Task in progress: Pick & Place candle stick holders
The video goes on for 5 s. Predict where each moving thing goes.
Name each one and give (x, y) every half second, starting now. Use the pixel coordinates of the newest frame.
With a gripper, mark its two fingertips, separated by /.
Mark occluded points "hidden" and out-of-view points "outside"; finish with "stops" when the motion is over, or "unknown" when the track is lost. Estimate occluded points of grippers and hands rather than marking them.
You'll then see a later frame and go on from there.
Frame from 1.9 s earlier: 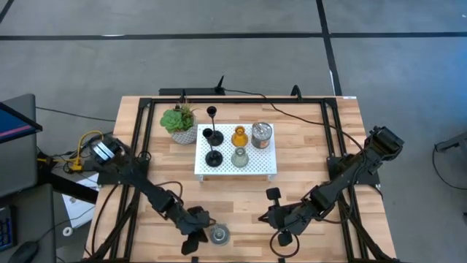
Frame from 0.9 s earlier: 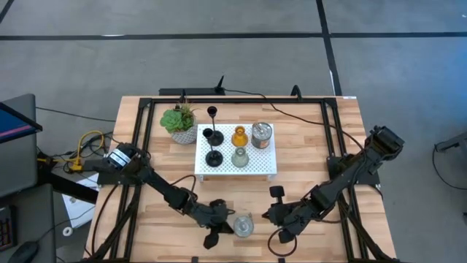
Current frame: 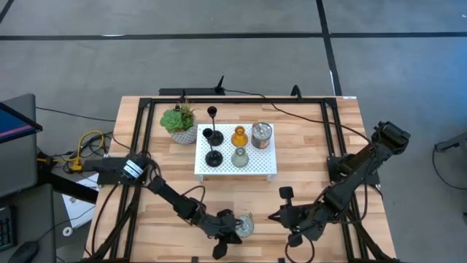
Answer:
clear glass candle holder with handle: (244, 226) (250, 217) (257, 208) (260, 203) (260, 203) (260, 203) (260, 203) (263, 201) (267, 202) (267, 195) (264, 181)
robot's left gripper: (240, 243)/(240, 243) (251, 222)/(251, 222) (244, 227)/(244, 228) (227, 233)/(227, 233) (216, 220)/(216, 220) stops
robot's right gripper: (269, 218)/(269, 218) (269, 218)/(269, 218) (269, 218)/(269, 218) (266, 216)/(266, 216) (266, 216)/(265, 208) (268, 214)/(267, 207) (267, 213)/(267, 206) (267, 208)/(267, 208) (268, 209)/(268, 209) (267, 210)/(267, 210) (264, 204)/(264, 204)

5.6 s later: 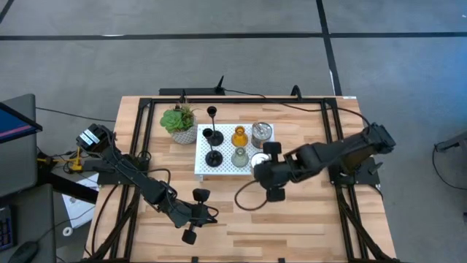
clear glass candle holder with handle: (260, 164) (262, 158) (263, 154) stops
robot's left gripper: (216, 222)/(216, 222) (216, 222)/(216, 222) (216, 222)/(216, 222) (216, 222)/(216, 222) (216, 222)/(216, 222) (216, 222)/(216, 222) (220, 217)/(220, 217) (234, 186)/(234, 186) (212, 172)/(212, 172) (193, 163)/(193, 163) (173, 152)/(173, 152)
robot's right gripper: (260, 173)/(260, 173) (261, 164)/(261, 164) (261, 161)/(261, 161) (262, 164)/(262, 160) (262, 165)/(262, 157) (279, 175)/(279, 175) (286, 183)/(286, 183) (287, 186)/(287, 186) (302, 173)/(302, 173) (310, 165)/(310, 165) (310, 163)/(310, 163)

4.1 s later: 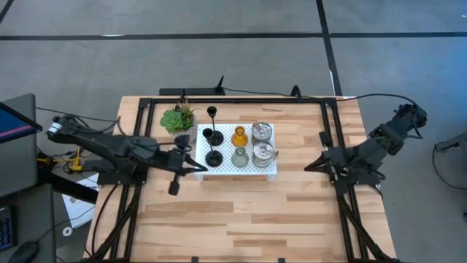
robot's left gripper: (207, 169)/(207, 169) (189, 161)/(189, 161) (168, 150)/(168, 150) (150, 141)/(150, 141) (162, 155)/(162, 156) (178, 167)/(178, 167) (184, 173)/(184, 173) stops
robot's right gripper: (304, 171)/(304, 171) (310, 164)/(310, 164) (309, 162)/(309, 162) (309, 160)/(309, 160) (309, 160)/(309, 160) (309, 161)/(309, 161) (311, 159)/(311, 159) (324, 155)/(324, 155) (329, 170)/(329, 170) (324, 159)/(324, 159) (312, 150)/(312, 150)

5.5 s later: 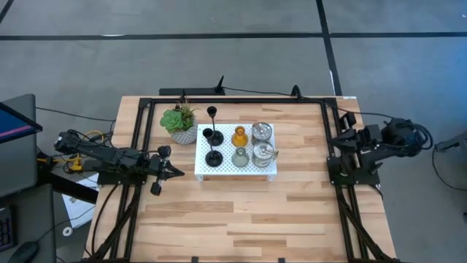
robot's right gripper: (328, 142)/(328, 142) (322, 148)/(322, 148) (304, 163)/(304, 163) (300, 174)/(300, 174) stops

